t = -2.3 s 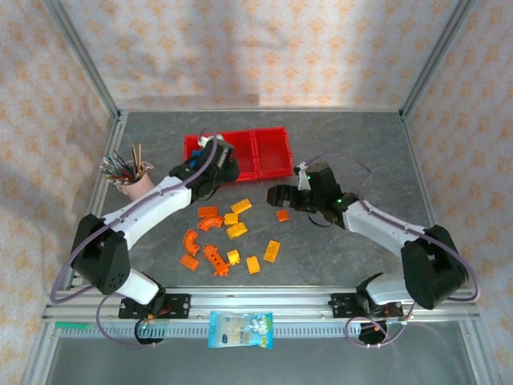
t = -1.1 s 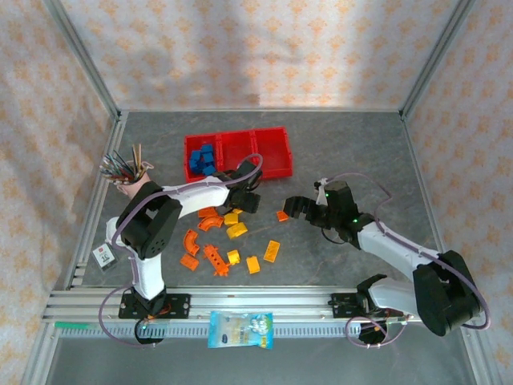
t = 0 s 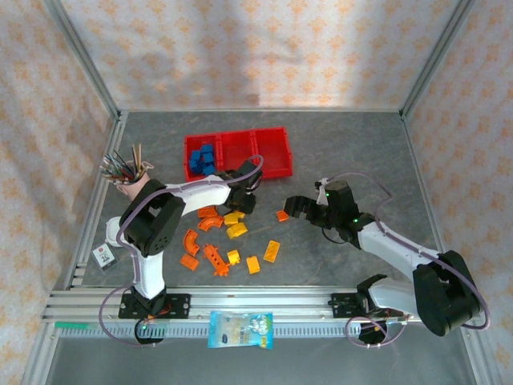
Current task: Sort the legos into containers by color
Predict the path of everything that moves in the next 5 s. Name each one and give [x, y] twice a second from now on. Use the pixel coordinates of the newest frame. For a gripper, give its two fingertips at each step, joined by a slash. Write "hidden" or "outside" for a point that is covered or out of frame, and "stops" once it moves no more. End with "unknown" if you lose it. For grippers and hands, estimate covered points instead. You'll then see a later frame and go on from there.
yellow rectangular lego brick: [240, 211] [239, 205] [236, 179] [240, 156] hidden [236, 158] [236, 158] [236, 158] [236, 158] hidden hidden
robot's left gripper: [239, 203]/[248, 206] [239, 199]/[247, 201] [233, 169]/[241, 169] [234, 150]/[244, 148] [229, 150]/[241, 148] [224, 184]/[239, 182] [222, 211]/[241, 209] [224, 216]/[240, 215] [228, 215]/[239, 214] [229, 211]/[239, 210] [232, 161]/[242, 160]
robot's right gripper: [286, 206]/[306, 212] [285, 198]/[305, 204] [282, 187]/[301, 193] [280, 183]/[300, 189] [280, 182]/[300, 187] [270, 204]/[292, 204] [272, 216]/[294, 216] [272, 215]/[294, 215] [272, 214]/[294, 214] [273, 212]/[295, 213] [277, 187]/[298, 191]

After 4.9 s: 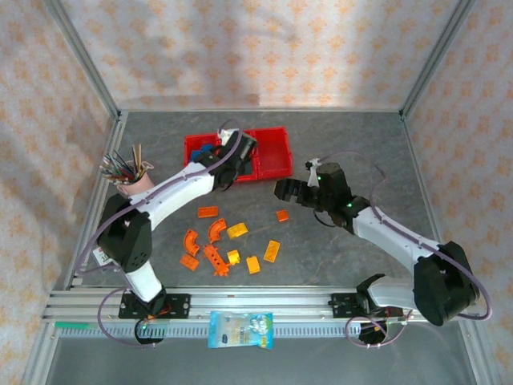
robot's left gripper: [232, 162]/[242, 161] [234, 146]/[245, 146] [235, 142]/[249, 142] [231, 157]/[248, 157] [227, 212]/[245, 212] [225, 231]/[245, 229] [229, 233]/[249, 231] [231, 231]/[252, 229] [237, 226]/[255, 224] [238, 223]/[254, 221] [228, 180]/[245, 177]
robot's right gripper: [277, 187]/[298, 191] [276, 179]/[298, 185] [275, 177]/[296, 182] [267, 190]/[290, 191] [270, 212]/[293, 211] [272, 215]/[295, 214] [273, 214]/[297, 213] [274, 214]/[298, 213] [280, 207]/[303, 208] [281, 206]/[304, 207] [276, 192]/[299, 194]

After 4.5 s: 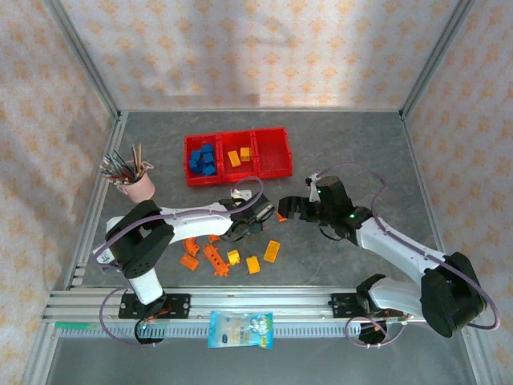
robot's left gripper: [238, 223]/[254, 221] [228, 181]/[245, 178] [231, 150]/[247, 147] [229, 147]/[247, 144] [227, 162]/[248, 159] [227, 218]/[248, 216] [223, 246]/[244, 242] [224, 250]/[243, 247] [229, 251]/[242, 249] [231, 250]/[240, 248] [226, 206]/[236, 204]
robot's right gripper: [281, 206]/[304, 207] [276, 192]/[299, 194] [277, 188]/[299, 192] [277, 187]/[299, 191] [277, 191]/[300, 192] [273, 222]/[296, 221] [275, 233]/[298, 231] [275, 232]/[298, 230] [275, 232]/[298, 229] [275, 232]/[298, 229] [271, 213]/[294, 211]

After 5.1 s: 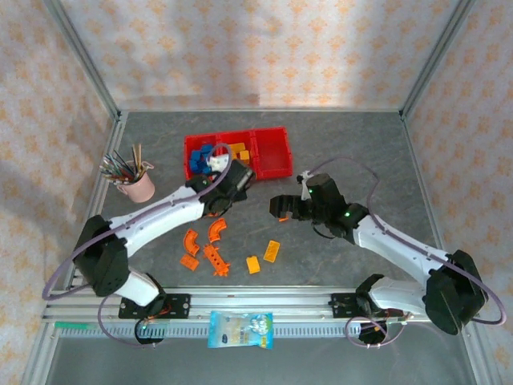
robot's left gripper: [225, 189]/[235, 186] [229, 149]/[239, 147] [228, 152]/[242, 150] [225, 176]/[243, 174] [237, 234]/[255, 232] [242, 256]/[262, 253] [246, 259]/[261, 257] [248, 259]/[258, 257] [239, 221]/[249, 219] [231, 155]/[240, 152] [231, 151]/[243, 149]
robot's right gripper: [272, 205]/[296, 205] [277, 192]/[301, 195] [275, 189]/[299, 192] [275, 195]/[299, 197] [279, 225]/[301, 225] [281, 230]/[303, 230] [281, 229]/[303, 230] [280, 230]/[302, 230] [273, 220]/[294, 220] [265, 194]/[287, 195] [265, 189]/[288, 191]

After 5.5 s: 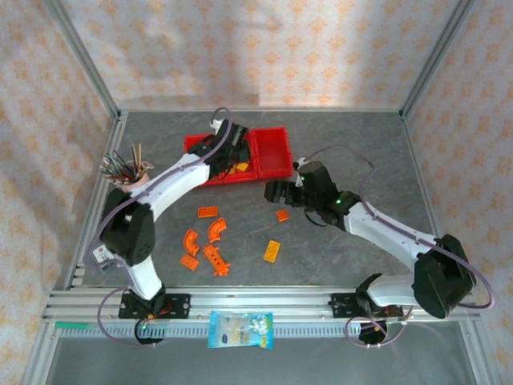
long flat yellow lego plate: [272, 251] [272, 251] [272, 251] [272, 251] [270, 246] [256, 208] [237, 158] stops
robot's left gripper: [227, 152]/[243, 149] [220, 195]/[243, 194] [212, 216]/[239, 217] [210, 219]/[236, 219] [209, 218]/[235, 217] [203, 202]/[230, 198] [200, 189]/[226, 182] [198, 186]/[224, 177] [206, 189]/[231, 182] [219, 207]/[243, 201] [224, 207]/[248, 201]
robot's right gripper: [268, 189]/[293, 191] [272, 212]/[298, 214] [265, 242]/[287, 243] [267, 246]/[281, 246] [266, 240]/[274, 240] [252, 185]/[261, 185] [234, 152]/[242, 151] [229, 147]/[244, 145] [252, 166]/[271, 164] [273, 201]/[292, 198] [275, 213]/[293, 209]

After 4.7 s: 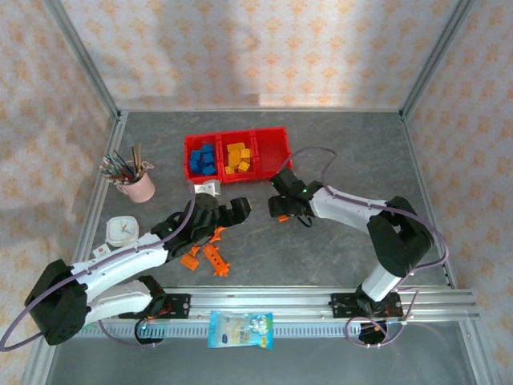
small orange square lego: [282, 215] hidden hidden hidden hidden hidden hidden [277, 154] stops
robot's left gripper: [222, 208]/[246, 202] [224, 207]/[247, 200] [223, 206]/[246, 200] [222, 205]/[246, 199] [212, 185]/[236, 176] [210, 178]/[234, 169] [205, 176]/[229, 167] [189, 196]/[213, 186] [172, 210]/[196, 196] [167, 215]/[190, 199] [167, 215]/[191, 200]
robot's right gripper: [276, 208]/[295, 204] [276, 215]/[291, 212] [278, 216]/[288, 213] [274, 208]/[282, 206] [267, 157]/[274, 157] [266, 142]/[278, 142] [265, 154]/[279, 154] [239, 184]/[256, 180] [213, 211]/[229, 198] [203, 218]/[217, 202] [207, 213]/[213, 205]

